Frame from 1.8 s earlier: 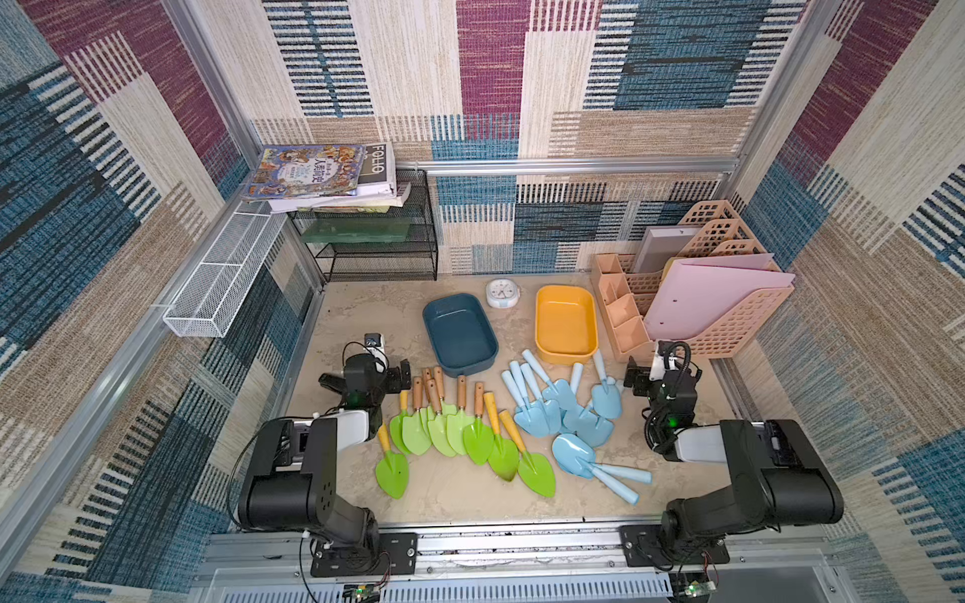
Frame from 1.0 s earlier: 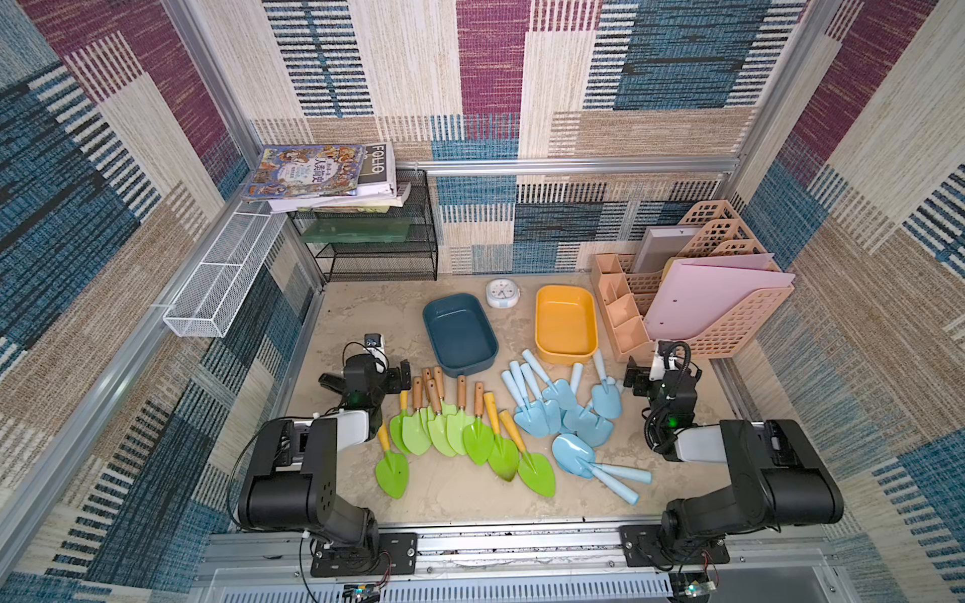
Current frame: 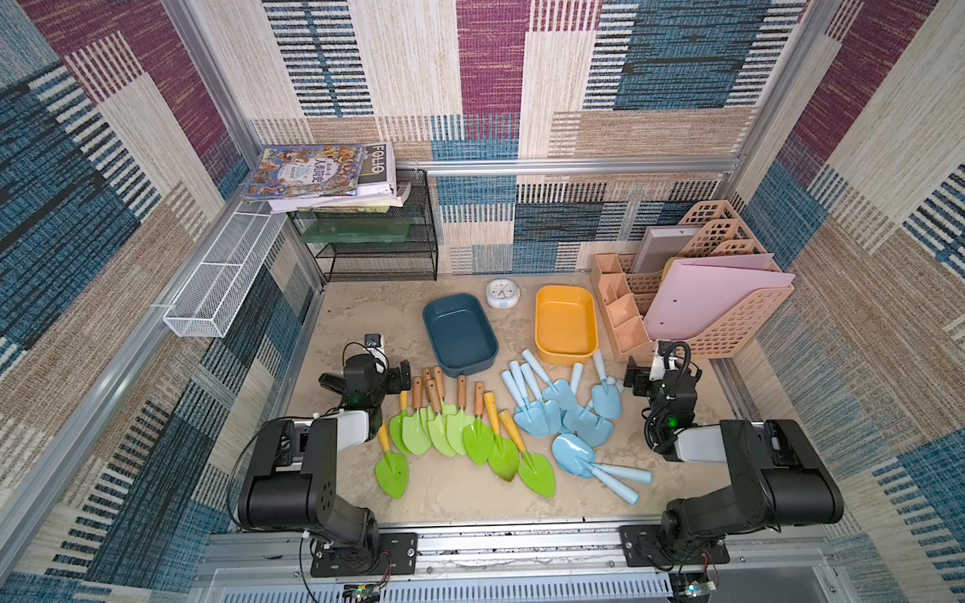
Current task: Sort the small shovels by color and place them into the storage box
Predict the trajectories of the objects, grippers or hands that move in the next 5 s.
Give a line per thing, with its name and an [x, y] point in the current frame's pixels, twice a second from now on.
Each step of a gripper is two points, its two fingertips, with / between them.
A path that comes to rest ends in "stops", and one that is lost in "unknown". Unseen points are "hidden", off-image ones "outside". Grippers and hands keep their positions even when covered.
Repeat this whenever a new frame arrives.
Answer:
light blue shovel: [573, 399] [573, 399] [573, 399] [573, 399] [574, 399] [578, 407] [589, 386] [597, 348] [578, 329] stops
left gripper: [407, 362]/[407, 383] [404, 344]/[406, 366] [429, 349]/[429, 371] [438, 351]/[438, 372] [437, 351]/[437, 372] [437, 351]/[437, 372] [437, 353]/[437, 374] [439, 353]/[439, 374] [440, 352]/[440, 373] [440, 352]/[440, 373] [435, 360]/[434, 380]
right gripper: [629, 362]/[627, 384] [639, 338]/[636, 359] [602, 351]/[601, 373] [577, 361]/[577, 382] [569, 372]/[577, 384] [574, 385]/[585, 389] [587, 366]/[597, 369] [595, 330]/[605, 333] [574, 312]/[585, 314] [566, 313]/[577, 314] [566, 324]/[580, 329]

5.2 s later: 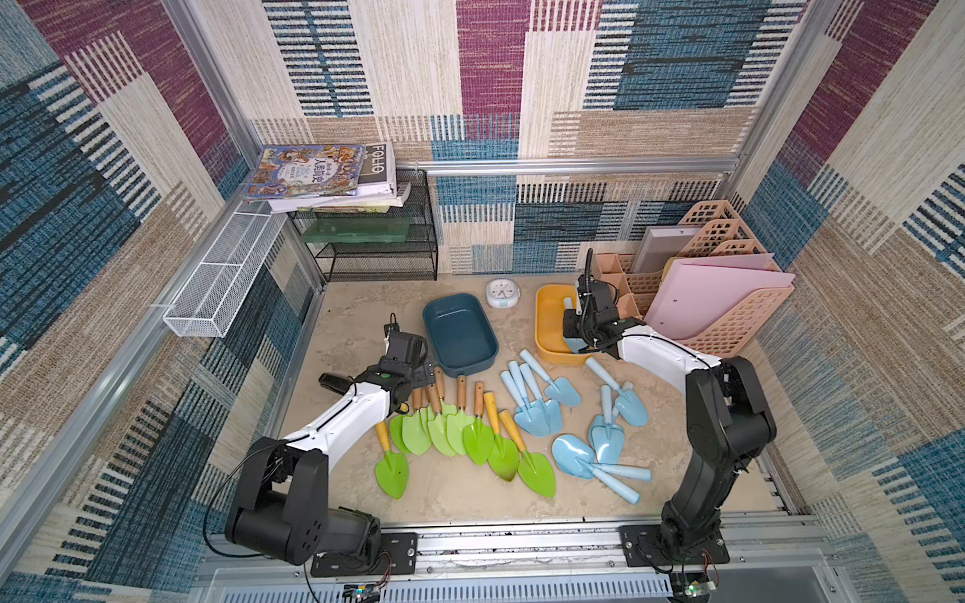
green shovel with yellow handle: [389, 463] [389, 463] [389, 463] [389, 463] [395, 422] [427, 366] [464, 330] [469, 335] stops
green shovel with yellow handle: [401, 418] [401, 418] [402, 418] [404, 418] [398, 396] [368, 374] stops
left gripper: [431, 366]/[430, 386] [410, 404]/[394, 428] [395, 430]/[369, 448] [384, 433]/[372, 440] [386, 395]/[375, 403] [427, 338]/[416, 342] [464, 308]/[455, 311] [467, 312]/[458, 315] [478, 312]/[460, 318] [486, 347]/[466, 357] [483, 357]/[464, 368]
right gripper: [565, 330]/[582, 338] [561, 353]/[578, 360] [561, 361]/[579, 368] [562, 362]/[581, 368] [570, 362]/[588, 368] [570, 362]/[588, 368] [568, 362]/[587, 368] [571, 360]/[590, 366] [574, 362]/[592, 368] [585, 376]/[603, 384] [575, 387]/[593, 393]

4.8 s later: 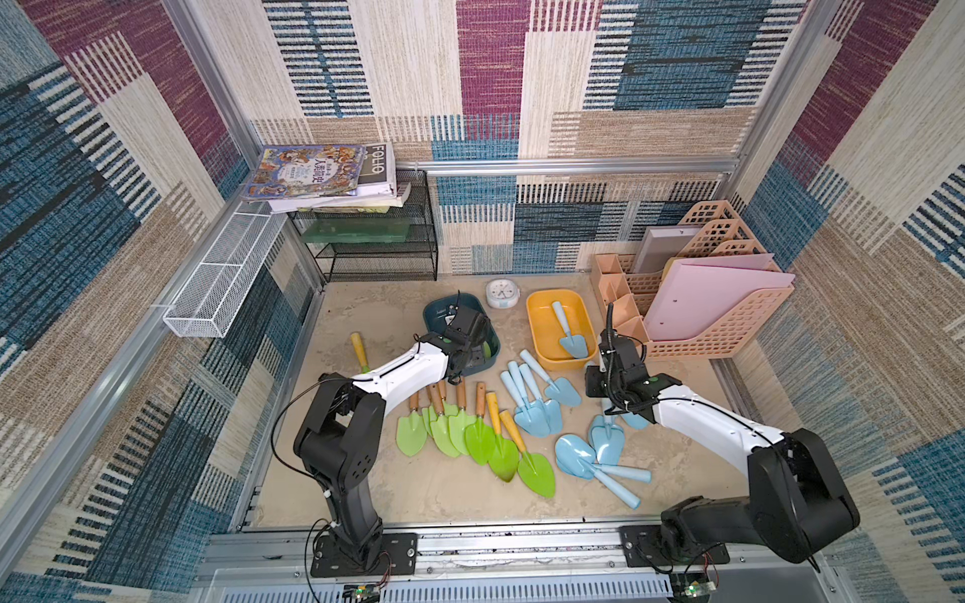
light blue shovel: [553, 381] [552, 381] [550, 381] [549, 386] [554, 359] [564, 330] [567, 330] [559, 333] [552, 336] stops
left gripper: [484, 357]/[464, 368] [482, 357]/[463, 368] [480, 357]/[461, 368] [480, 357]/[460, 368] [480, 357]/[460, 368] [480, 358]/[461, 369] [482, 360]/[462, 370] [478, 363]/[459, 374] [468, 371]/[448, 384] [438, 400]/[416, 412] [431, 404]/[408, 416]
right gripper: [588, 389]/[606, 395] [560, 384]/[577, 390] [539, 380]/[554, 383] [539, 384]/[551, 382] [546, 359]/[558, 356] [558, 329]/[569, 327] [560, 328]/[571, 326] [558, 332]/[572, 332] [558, 338]/[576, 343] [546, 362]/[564, 366] [547, 362]/[565, 366]

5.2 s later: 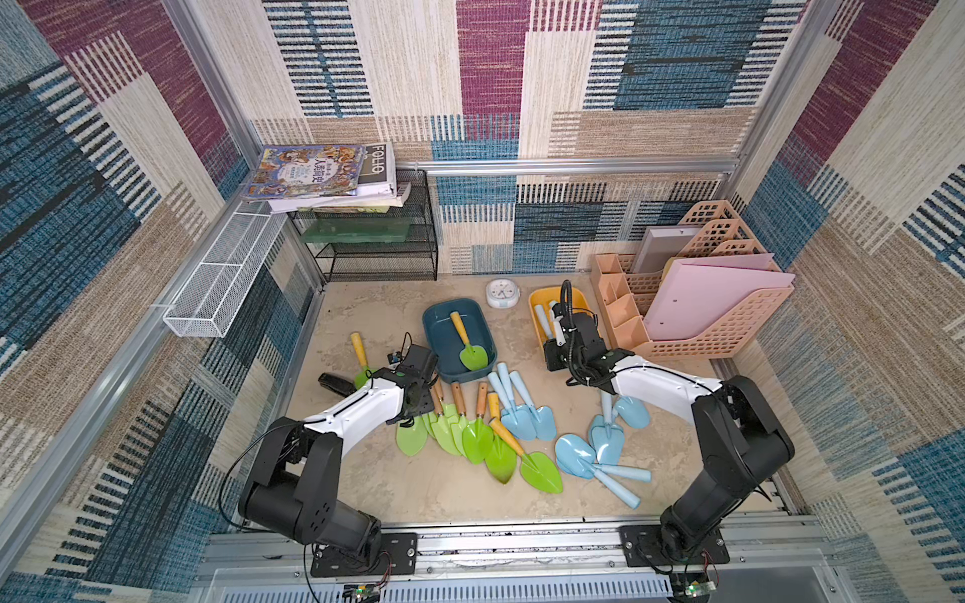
pale green shovel with wooden handle: [412, 421] [412, 421] [409, 416] [420, 354] [452, 327] [455, 337] [456, 348] stops
light blue shovel: [532, 409] [532, 409] [532, 409] [532, 409] [532, 409] [532, 409] [532, 409] [532, 409] [534, 409] [535, 409] [544, 389]
left gripper: [428, 406]/[404, 418] [421, 403]/[407, 408] [417, 398]/[404, 401] [425, 339]/[413, 342] [453, 314]/[443, 317] [457, 325]/[446, 328] [460, 337]/[448, 340] [468, 346]/[449, 353] [466, 371]/[446, 386] stops
right gripper: [547, 362]/[565, 366] [549, 363]/[567, 368] [549, 363]/[567, 368] [554, 363]/[573, 368] [558, 363]/[576, 368] [559, 363]/[577, 369] [558, 364]/[576, 370] [543, 374]/[561, 378] [522, 397]/[540, 397] [524, 403]/[537, 399] [533, 386]/[545, 381]

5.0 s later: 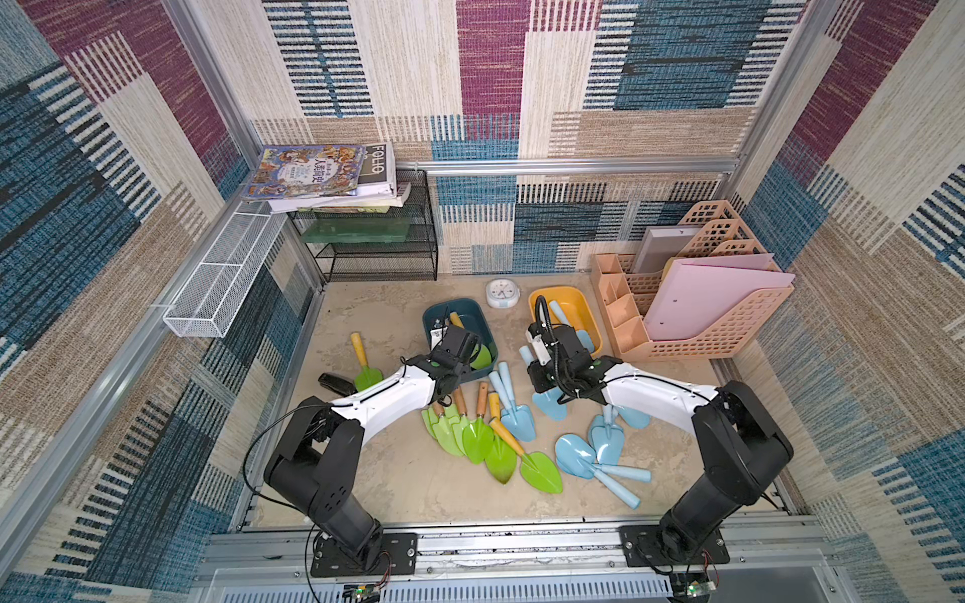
dark teal storage box: [460, 339] [460, 339] [460, 339] [460, 339] [460, 340] [451, 353] [442, 366] [443, 366] [450, 362] [458, 356] [464, 351]
green shovel with yellow handle: [472, 345] [472, 345] [472, 345] [472, 345] [472, 346] [463, 360] [451, 374] [451, 374] [456, 369] [462, 363] [467, 359]
pale green shovel with wooden handle: [454, 350] [454, 350] [454, 350] [454, 350] [454, 350] [447, 365] [437, 380] [437, 380] [442, 374] [448, 366] [452, 360]
pale green shovel with wooden handle: [463, 424] [463, 424] [463, 424] [463, 424] [463, 424] [467, 435] [467, 445] stops
light blue shovel: [544, 387] [567, 317] [564, 332] stops
left gripper: [467, 374]/[448, 390] [466, 375]/[446, 390] [466, 375]/[446, 390] [465, 374]/[446, 390] [457, 384]/[438, 399] [444, 397]/[424, 413] [436, 395]/[417, 410] [429, 384]/[411, 394] [423, 374]/[404, 385] [416, 365]/[395, 378] [404, 354]/[383, 368]
right gripper: [534, 384]/[546, 380] [559, 312]/[571, 311] [555, 326]/[567, 323] [551, 325]/[565, 324] [560, 336]/[578, 341] [552, 364]/[570, 368] [556, 367]/[574, 371] stops

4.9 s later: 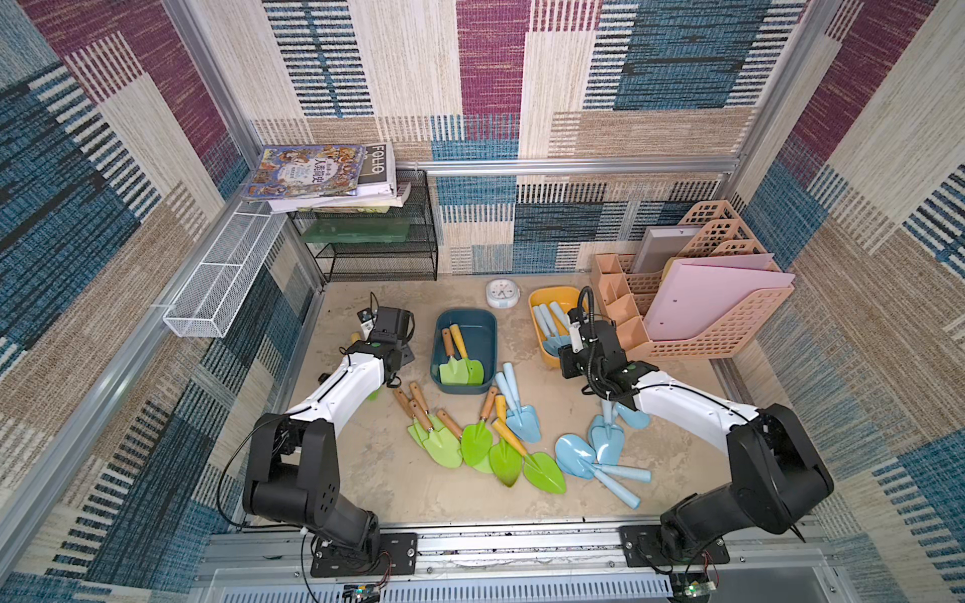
green shovel with yellow handle: [365, 369] [365, 369] [365, 369] [391, 357] [430, 348] [471, 346] [475, 355] stops
left gripper: [410, 357]/[389, 372] [381, 339]/[359, 353] [366, 345]/[354, 350] [392, 333]/[381, 337] [432, 326]/[422, 329] [476, 325]/[465, 328] [478, 335]/[465, 339] [470, 343]/[452, 352] [460, 360]/[440, 372] stops
right gripper: [562, 369]/[581, 374] [561, 371]/[579, 375] [565, 369]/[584, 374] [571, 369]/[589, 374] [574, 369]/[593, 374] [574, 370]/[593, 374] [571, 372]/[589, 377] [556, 379]/[574, 382] [526, 395]/[544, 397] [511, 407]/[530, 406] [508, 411]/[523, 407]

